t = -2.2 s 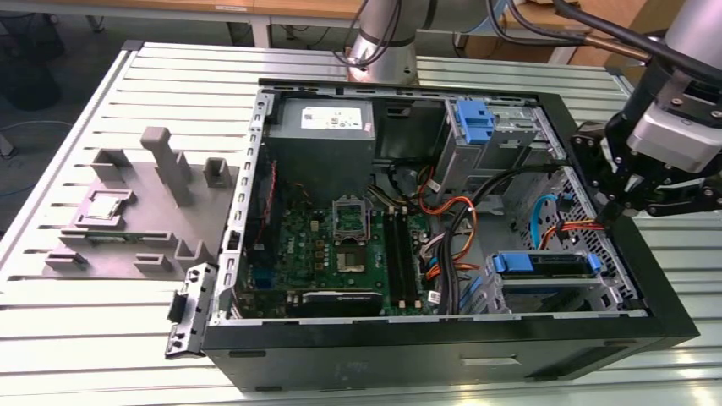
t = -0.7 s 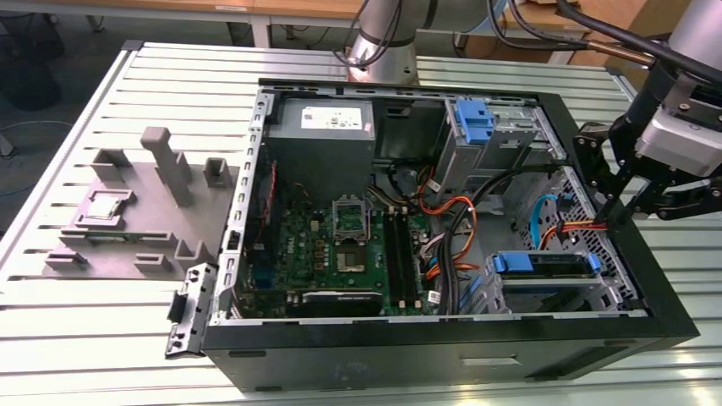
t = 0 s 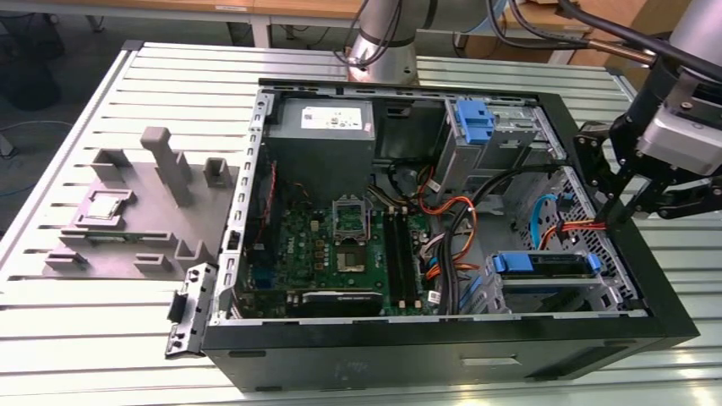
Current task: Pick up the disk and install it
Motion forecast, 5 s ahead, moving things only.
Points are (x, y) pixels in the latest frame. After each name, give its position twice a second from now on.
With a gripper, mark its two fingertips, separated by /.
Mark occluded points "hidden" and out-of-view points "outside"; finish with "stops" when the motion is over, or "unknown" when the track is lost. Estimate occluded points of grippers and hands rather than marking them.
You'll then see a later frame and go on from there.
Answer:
gripper: (609, 216)/(624, 222) (609, 216)/(624, 222) (610, 218)/(625, 223) (610, 219)/(624, 224) (610, 220)/(624, 225) (609, 219)/(624, 225) (610, 219)/(624, 225) (610, 220)/(625, 225) (614, 221)/(621, 223) (608, 220)/(616, 223) (602, 221)/(609, 224)

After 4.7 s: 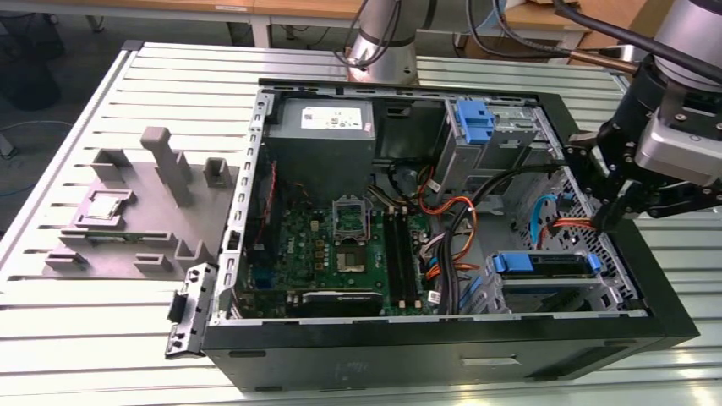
gripper: (603, 220)/(611, 223) (602, 222)/(609, 225) (601, 225)/(608, 228) (601, 226)/(608, 230) (600, 226)/(606, 230) (600, 227)/(606, 231) (600, 229)/(606, 233) (599, 231)/(605, 235) (598, 232)/(604, 237) stops

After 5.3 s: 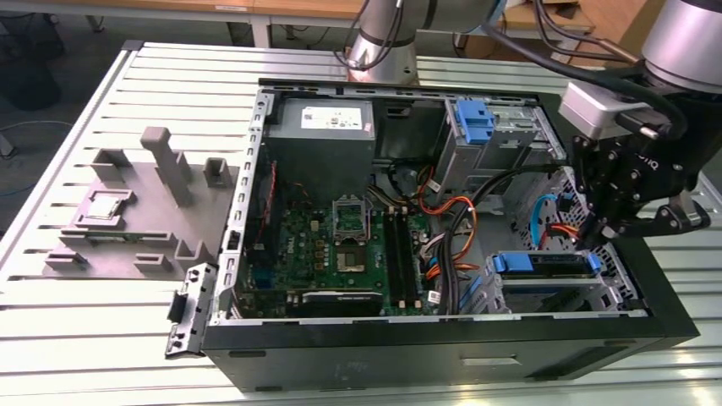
gripper: (595, 237)/(599, 242) (593, 238)/(596, 243) (591, 240)/(594, 245) (586, 237)/(589, 243) (586, 241)/(589, 246) (583, 242)/(586, 247) (581, 244)/(584, 249) stops

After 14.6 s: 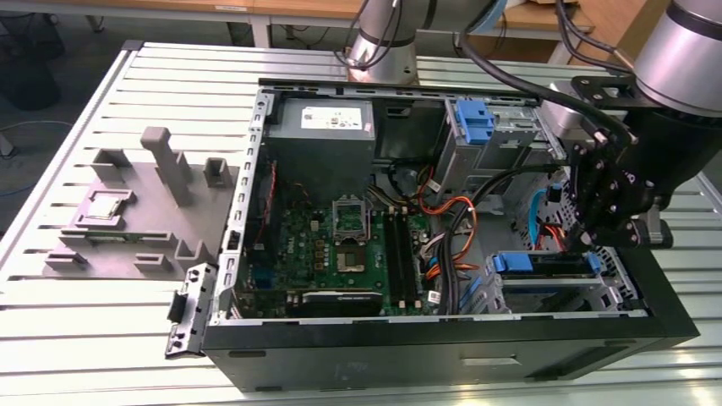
gripper: (579, 247)/(579, 247) (569, 247)/(569, 247) (562, 247)/(562, 247) (561, 247)/(562, 247) (559, 247)/(559, 247) (558, 247)/(558, 247) (561, 242)/(561, 242) (564, 235)/(564, 235) (566, 226)/(566, 226) (565, 217)/(566, 217) (566, 208)/(566, 208)

